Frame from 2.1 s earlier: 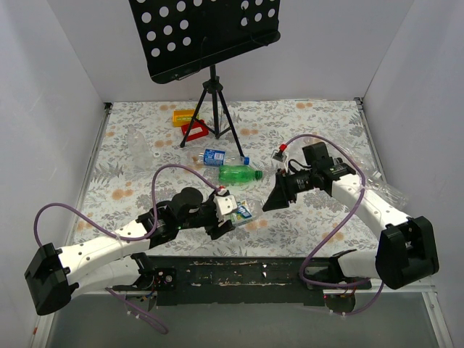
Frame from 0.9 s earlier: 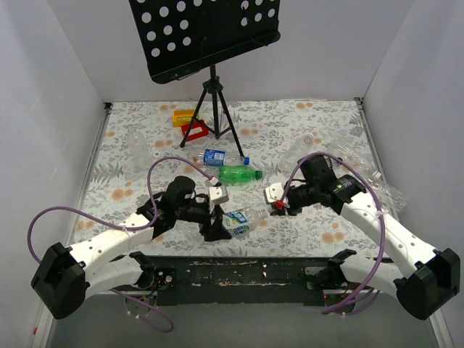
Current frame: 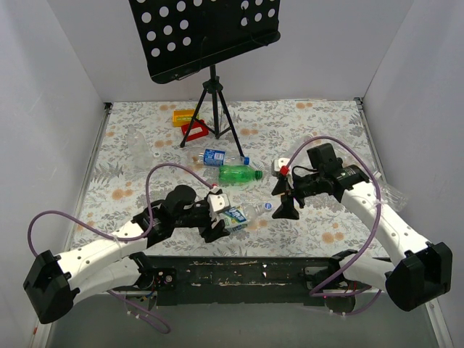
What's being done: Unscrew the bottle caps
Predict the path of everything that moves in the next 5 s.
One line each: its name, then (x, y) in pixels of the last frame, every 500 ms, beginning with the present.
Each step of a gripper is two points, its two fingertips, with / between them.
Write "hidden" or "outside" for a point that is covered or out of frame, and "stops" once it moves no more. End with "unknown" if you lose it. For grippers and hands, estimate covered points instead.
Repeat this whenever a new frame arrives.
clear bottle with blue-green label: (241, 216) (240, 212) (241, 213) (243, 209) (247, 205) (250, 202) (252, 200) hidden hidden hidden (228, 196)
robot's left gripper: (225, 216)/(230, 232) (229, 211)/(235, 228) (232, 213)/(237, 229) (220, 195)/(235, 218) (215, 190)/(231, 214) (232, 194)/(245, 221) (241, 194)/(254, 219) (248, 192)/(261, 216) (250, 195)/(255, 204) (245, 198)/(251, 209) (224, 194)/(233, 204)
robot's right gripper: (271, 216)/(271, 195) (264, 213)/(261, 200) (261, 209)/(260, 204) (263, 206)/(262, 201) (266, 203)/(267, 197) (268, 199)/(271, 194) (266, 197)/(269, 194) (265, 198)/(268, 195) (265, 198)/(268, 195) (261, 201)/(265, 194) (271, 190)/(275, 177)

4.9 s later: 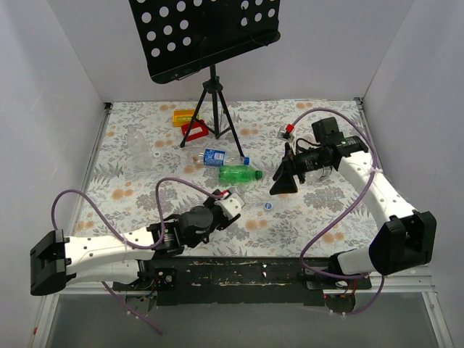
clear bottle with blue-green label: (232, 197) (203, 186) (190, 179) (176, 166) (164, 157) (159, 156) (160, 159) (160, 162) (161, 166) stops
robot's left gripper: (227, 195)/(235, 205) (201, 186)/(212, 192) (187, 178)/(199, 182) (161, 158)/(173, 158) (154, 157)/(165, 156) (153, 154)/(164, 154) (151, 153)/(166, 152) (147, 151)/(168, 150) (142, 147)/(168, 146) (149, 139)/(173, 137) (221, 193)/(246, 197)
robot's right gripper: (269, 191)/(272, 179) (279, 189)/(283, 177) (281, 193)/(282, 181) (282, 199)/(281, 187) (283, 203)/(280, 191) (283, 203)/(280, 191) (283, 204)/(280, 192) (283, 204)/(280, 192) (283, 204)/(280, 192) (283, 204)/(280, 192) (288, 201)/(296, 187)

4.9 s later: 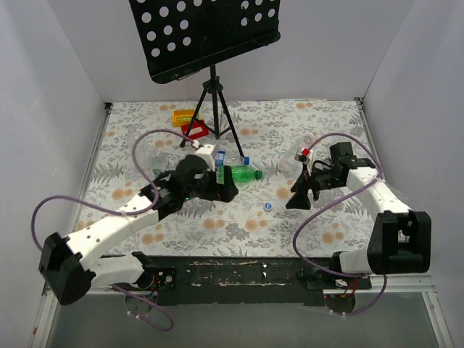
blue and white bottle cap: (268, 207) hidden hidden hidden hidden hidden hidden hidden (141, 186) (141, 186) hidden
robot's left gripper: (212, 185)/(236, 188) (244, 206)/(266, 211) (259, 204)/(274, 208) (262, 205)/(269, 207) (222, 207)/(229, 208) (180, 198)/(187, 196) (144, 191)/(149, 186) (138, 190)/(143, 184) (127, 186)/(139, 173) (132, 160)/(154, 148) (194, 172)/(213, 180)
robot's right gripper: (286, 205)/(291, 190) (298, 185)/(312, 175) (298, 185)/(312, 175) (298, 185)/(312, 175) (298, 185)/(311, 175) (298, 185)/(312, 175) (298, 185)/(312, 175) (298, 185)/(312, 176) (298, 186)/(312, 177) (297, 187)/(310, 176) (295, 188)/(307, 177)

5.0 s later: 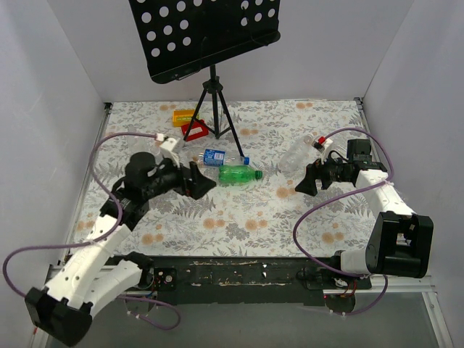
green plastic bottle: (239, 174) (239, 174) (239, 174) (239, 174) (239, 174) (239, 174) (239, 174) (239, 174) (241, 176) (245, 181) (246, 185)
robot's left gripper: (197, 174)/(216, 182) (222, 188)/(238, 208) (228, 179)/(237, 202) (229, 174)/(237, 198) (228, 172)/(236, 196) (229, 172)/(235, 196) (234, 162)/(238, 187) (236, 161)/(238, 184) (236, 169)/(238, 189) (236, 177)/(239, 195) (234, 185)/(239, 197)

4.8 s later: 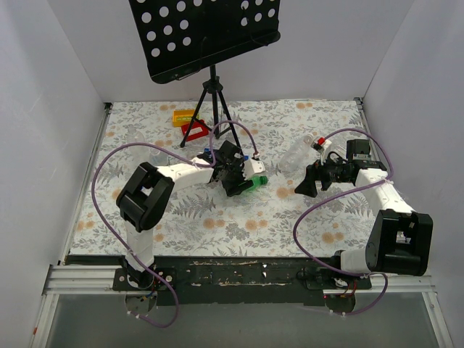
green plastic bottle: (246, 182) (244, 191) (239, 207) (242, 209) (245, 210) (247, 213) (247, 217) (245, 218) (242, 218) (246, 217) (247, 214)
robot's left gripper: (236, 181)/(240, 193) (231, 192)/(238, 205) (228, 210)/(236, 223) (231, 212)/(239, 225) (235, 210)/(244, 224) (239, 213)/(246, 227) (239, 215)/(246, 229) (237, 220)/(242, 234) (235, 222)/(238, 233) (239, 215)/(243, 229) (238, 211)/(244, 225)
robot's right gripper: (295, 190)/(306, 178) (295, 190)/(305, 179) (295, 183)/(305, 163) (279, 208)/(282, 193) (276, 214)/(278, 205) (269, 204)/(269, 200) (268, 206)/(268, 203) (264, 214)/(263, 208) (263, 215)/(261, 207) (264, 208)/(266, 193) (264, 207)/(268, 201)

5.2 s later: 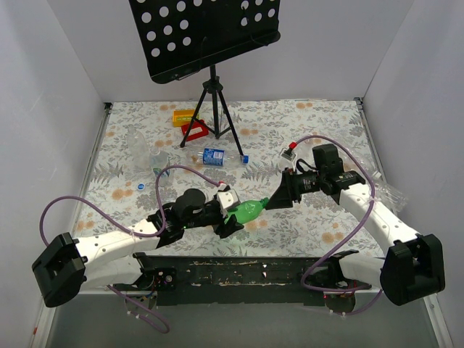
green plastic bottle: (246, 212) (246, 212) (248, 212) (251, 212) (247, 211) (248, 216) (248, 215) (250, 216) (251, 217) (252, 221) (247, 222)
robot's left gripper: (238, 211)/(244, 225) (239, 210)/(245, 225) (241, 215)/(246, 229) (244, 214)/(246, 225) (240, 209)/(243, 222) (239, 215)/(244, 230) (238, 212)/(244, 226) (242, 214)/(248, 229) (243, 215)/(250, 230) (242, 210)/(253, 234) (254, 209)/(262, 226)
robot's right gripper: (265, 206)/(267, 202) (264, 203)/(266, 201) (267, 207)/(267, 204) (273, 212)/(271, 203) (271, 210)/(269, 198) (275, 202)/(276, 187) (276, 207)/(277, 198) (272, 212)/(272, 207) (271, 208)/(271, 207) stops

